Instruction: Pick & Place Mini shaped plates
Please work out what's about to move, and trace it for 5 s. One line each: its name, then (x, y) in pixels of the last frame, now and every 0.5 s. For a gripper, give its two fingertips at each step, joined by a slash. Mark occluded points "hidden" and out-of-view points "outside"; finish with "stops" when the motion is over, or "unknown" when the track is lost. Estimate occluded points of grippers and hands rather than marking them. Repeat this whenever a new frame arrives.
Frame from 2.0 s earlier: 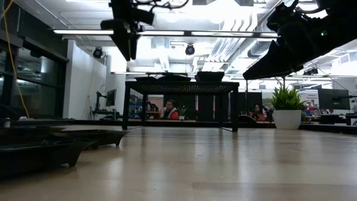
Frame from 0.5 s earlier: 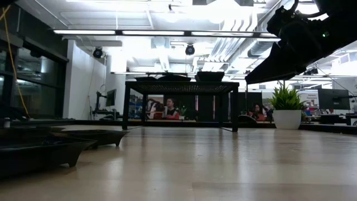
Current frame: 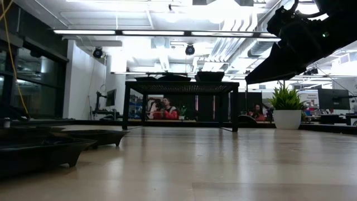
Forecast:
small black boat-shaped plate: hidden hidden hidden hidden hidden hidden hidden hidden hidden (4, 64) (105, 61)
robot's left gripper: outside outside outside outside outside outside outside outside outside outside (94, 46)/(94, 46)

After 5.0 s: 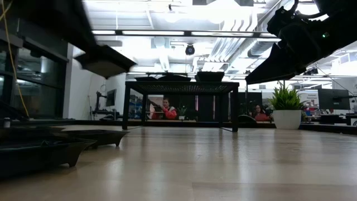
small black boat-shaped plate: (105, 61) (137, 69) (148, 55) (147, 53) (147, 60) (147, 66) (146, 71) (146, 73) stops
robot's left gripper: (94, 46)/(94, 46) (137, 62)/(137, 62) (147, 43)/(147, 43) (147, 48)/(147, 48) (146, 60)/(146, 60) (147, 65)/(147, 65) (148, 66)/(148, 66) (146, 70)/(146, 70) (148, 70)/(148, 70) (147, 71)/(147, 71) (146, 75)/(146, 75)

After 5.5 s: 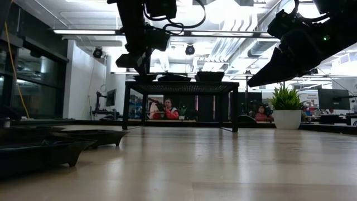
robot's left gripper: (148, 73)/(145, 77) (153, 66)/(150, 70) (152, 63)/(149, 67) (145, 64)/(145, 64) (144, 71)/(144, 71) (145, 75)/(145, 75) (147, 75)/(147, 75) (147, 76)/(147, 76) (147, 77)/(147, 77) stops

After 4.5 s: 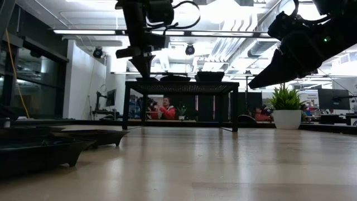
robot's left gripper: (147, 80)/(147, 80) (148, 79)/(148, 79) (133, 61)/(133, 61) (101, 35)/(101, 35) outside (26, 35)/(26, 35) (29, 70)/(28, 70) (42, 82)/(22, 98) (32, 72)/(7, 86) (15, 97)/outside (31, 114)/outside

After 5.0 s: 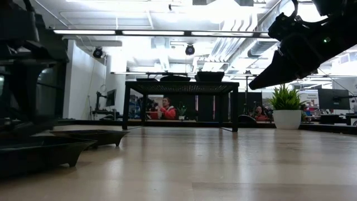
small black boat-shaped plate: (22, 130) (20, 130) (19, 133) (19, 135) (20, 135) (21, 135) (23, 135) (31, 119) (69, 82) (111, 55) (131, 56)
robot's left gripper: (31, 114)/outside (33, 114)/outside (43, 91)/(11, 98) (17, 118)/outside (20, 124)/outside (6, 129)/outside outside (9, 112)/(9, 112) (53, 66)/(53, 66) (106, 55)/(106, 55) (123, 51)/(123, 51)

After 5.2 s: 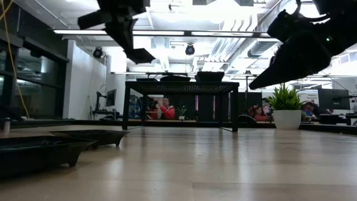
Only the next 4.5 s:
small black boat-shaped plate: (139, 56) (149, 56) (153, 55) (148, 63) (149, 63) (148, 63) (147, 64) (147, 64) (147, 70) (149, 73)
robot's left gripper: (132, 53)/(131, 53) (140, 57)/(140, 57) (146, 53)/(146, 53) (143, 61)/(143, 61) (144, 61)/(144, 61) (143, 61)/(143, 61) (143, 61)/(143, 61) (142, 62)/(142, 62) (142, 64)/(142, 64) (145, 69)/(145, 69)
robot's right gripper: (250, 87)/(250, 87) (250, 65)/(247, 70) (267, 59)/(262, 65) (268, 59)/(263, 65) (275, 48)/(268, 55) (277, 42)/(270, 49) (275, 53)/(271, 58) (279, 51)/(275, 56) stops

